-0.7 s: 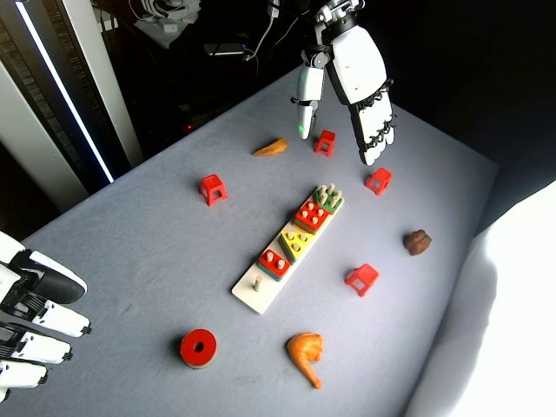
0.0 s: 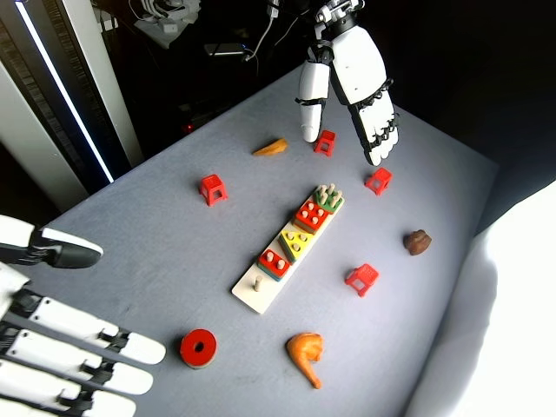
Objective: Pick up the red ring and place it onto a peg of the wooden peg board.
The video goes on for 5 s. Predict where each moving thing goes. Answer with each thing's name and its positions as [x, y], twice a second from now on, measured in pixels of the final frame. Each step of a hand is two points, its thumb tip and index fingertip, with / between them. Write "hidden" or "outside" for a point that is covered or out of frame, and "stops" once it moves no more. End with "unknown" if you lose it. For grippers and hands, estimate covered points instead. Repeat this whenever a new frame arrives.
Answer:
left robot hand: [101, 254]/[163, 354] [125, 282]/[201, 360] [150, 311]/[240, 366] [170, 331]/[262, 363] [181, 336]/[259, 353] [184, 340]/[244, 351] [192, 330]/[233, 337] [211, 303]/[249, 309] [231, 276]/[266, 282] [243, 256]/[278, 261] [245, 256]/[280, 261]

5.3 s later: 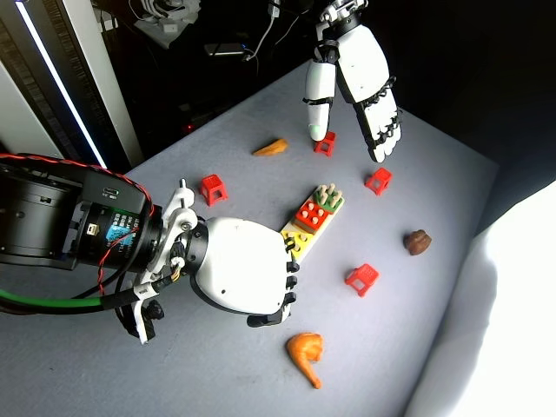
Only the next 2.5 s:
left robot hand: [243, 260]/[279, 264] [245, 265]/[280, 270] [244, 272]/[279, 277] [240, 275]/[294, 279] [233, 268]/[294, 296] [149, 228]/[171, 288]

